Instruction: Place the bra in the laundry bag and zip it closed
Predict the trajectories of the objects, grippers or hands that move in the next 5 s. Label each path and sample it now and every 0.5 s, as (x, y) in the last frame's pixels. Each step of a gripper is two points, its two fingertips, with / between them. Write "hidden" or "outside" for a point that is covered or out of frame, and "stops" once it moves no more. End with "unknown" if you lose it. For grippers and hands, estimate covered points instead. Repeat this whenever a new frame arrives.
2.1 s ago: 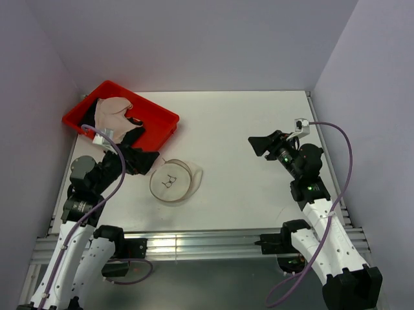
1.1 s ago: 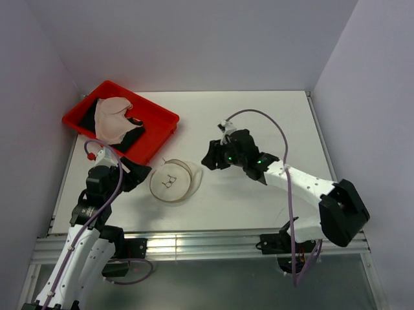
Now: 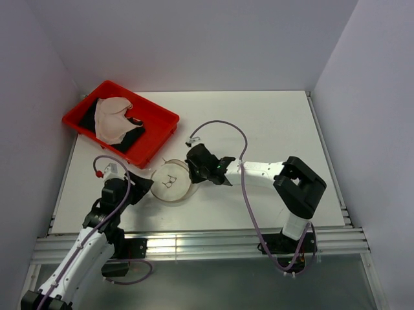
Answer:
white mesh laundry bag: (175, 182) (184, 180) (193, 177) (201, 174) (205, 163) (205, 155) (207, 153) (210, 150) (216, 145) stops
robot's left gripper: (143, 189)/(152, 181) (166, 190)/(177, 187) (188, 186)/(204, 190) (192, 182)/(192, 182) (189, 172)/(189, 172) (190, 166)/(190, 166) (192, 161)/(192, 161) (201, 138)/(201, 138) (207, 125)/(224, 127) (180, 155)/(189, 154) (179, 183)/(185, 182)
robot's right gripper: (190, 177)/(191, 177) (198, 170)/(198, 170) (201, 167)/(201, 167) (201, 168)/(208, 167) (214, 162)/(222, 162) (218, 167)/(231, 167) (224, 163)/(224, 163) (214, 185)/(214, 185) (208, 188)/(208, 188) (208, 152)/(215, 149) (210, 153)/(216, 146)

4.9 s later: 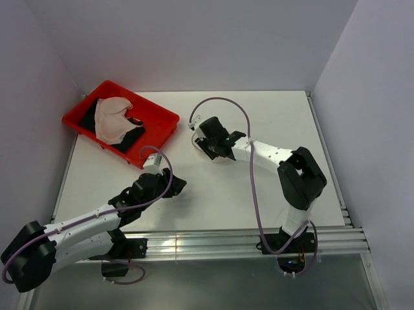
white mesh laundry bag: (213, 143) (213, 143) (213, 143) (213, 151) (211, 162) (209, 166) (207, 166) (209, 164) (213, 163) stops
robot's left gripper: (179, 182)/(185, 181) (178, 185)/(185, 184) (179, 184)/(185, 183) (180, 181)/(191, 179) (187, 171)/(199, 167) (191, 166)/(191, 166) (176, 169)/(179, 168) (170, 159)/(181, 158) (145, 126)/(154, 119) (110, 111)/(117, 104) (107, 128)/(118, 122)
robot's right gripper: (210, 153)/(216, 147) (209, 153)/(214, 148) (211, 150)/(211, 150) (205, 148)/(205, 148) (203, 149)/(203, 149) (211, 148)/(211, 148) (221, 142)/(221, 142) (230, 133)/(236, 134) (237, 136)/(252, 139) (236, 141)/(244, 142) (231, 144)/(240, 144)

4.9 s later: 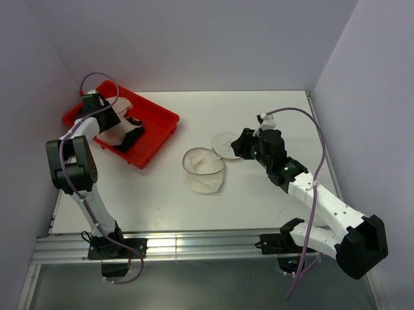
pale pink bra: (115, 121) (115, 121) (113, 118) (111, 114) (129, 119) (142, 134) (155, 145) (162, 163) (175, 147) stops
robot's left gripper: (107, 127)/(118, 121) (109, 127)/(114, 124) (108, 122)/(108, 122) (97, 97)/(97, 97) (119, 97)/(119, 97) (143, 117)/(143, 117) (156, 127)/(156, 127) (156, 130)/(162, 129) (132, 145)/(146, 156) (146, 157)/(158, 171) (156, 159)/(165, 172)
robot's right gripper: (232, 144)/(240, 144) (228, 147)/(237, 147) (225, 148)/(234, 148) (196, 154)/(208, 147) (172, 150)/(183, 132) (156, 156)/(166, 130) (155, 153)/(165, 130) (158, 139)/(158, 139) (181, 121)/(181, 121) (188, 118)/(188, 118) (187, 116)/(187, 116)

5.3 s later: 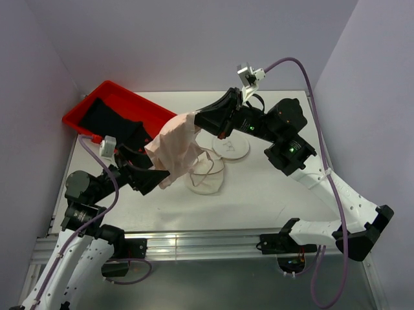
pale pink bra: (175, 148) (173, 145) (175, 152) (168, 162) (164, 184) (173, 168) (173, 167) (172, 162) (173, 162) (182, 173) (187, 187)
robot's left gripper: (161, 158)/(169, 171) (165, 159)/(172, 173) (170, 157)/(170, 157) (150, 168)/(162, 169) (124, 173)/(141, 168) (142, 170)/(157, 179) (159, 169)/(168, 178) (166, 167)/(166, 167) (169, 158)/(169, 158) (182, 171)/(182, 171) (182, 182)/(182, 182)
robot's right gripper: (187, 115)/(187, 115) (187, 113)/(187, 113) (188, 123)/(188, 123) (184, 143)/(184, 143) (168, 167)/(168, 167) (184, 140)/(184, 140) (181, 143)/(181, 143) (189, 141)/(189, 141) (211, 182)/(219, 161) (196, 169)/(201, 142) (197, 193)/(190, 168)

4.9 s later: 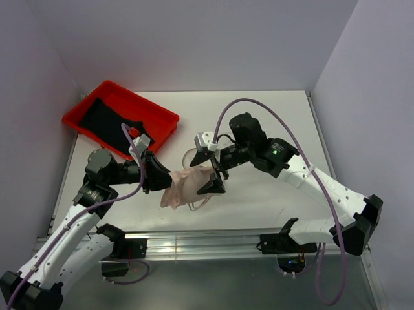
pale pink bra: (187, 186) (189, 185) (202, 158) (209, 139) (210, 137) (206, 154) (204, 171) (206, 176) (207, 174) (205, 173) (200, 171)
robot's left gripper: (182, 181)/(182, 181) (182, 181)/(182, 182) (157, 152)/(168, 154) (169, 171)/(179, 167) (183, 164)/(186, 163) (186, 161)/(186, 161) (192, 155)/(192, 155) (200, 166)/(200, 166) (198, 173)/(198, 173) (190, 166)/(190, 166) (186, 163)/(186, 163)
robot's right gripper: (197, 193)/(190, 167) (196, 196)/(192, 186) (200, 160)/(200, 159) (211, 130)/(211, 130) (207, 137)/(207, 137) (204, 157)/(204, 157) (203, 170)/(203, 170) (197, 172)/(197, 172) (202, 165)/(202, 165) (205, 158)/(222, 161) (238, 164)/(253, 173)

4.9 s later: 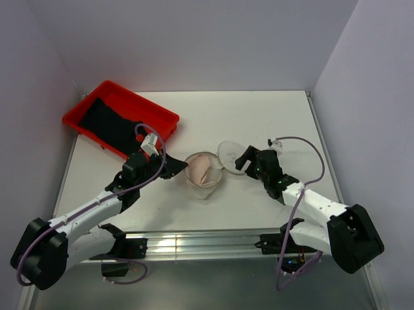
white mesh laundry bag: (213, 170) (211, 170) (210, 161) (204, 158) (195, 175) (194, 182) (199, 181) stops
pale pink bra: (201, 170) (199, 172) (198, 169) (194, 169) (188, 182) stops
black bra: (116, 128) (116, 128) (116, 128) (116, 128) (116, 128) (116, 128) (116, 128) (117, 128) (118, 125) (141, 105) (183, 79)
robot's left gripper: (187, 164)/(187, 164) (186, 164)/(186, 164) (183, 158)/(183, 158) (172, 150)/(172, 150) (161, 167)/(169, 164) (142, 147)/(157, 139) (128, 127)/(141, 118) (127, 126)/(141, 123) (132, 126)/(132, 126) (128, 83)/(128, 83) (198, 50)/(201, 50)
robot's right gripper: (236, 161)/(252, 168) (234, 163)/(246, 174) (242, 145)/(242, 145) (229, 144)/(229, 144) (225, 160)/(225, 160) (229, 153)/(246, 157) (233, 157)/(251, 160) (233, 157)/(250, 158) (231, 158)/(248, 159) (230, 158)/(247, 159) (238, 155)/(254, 156)

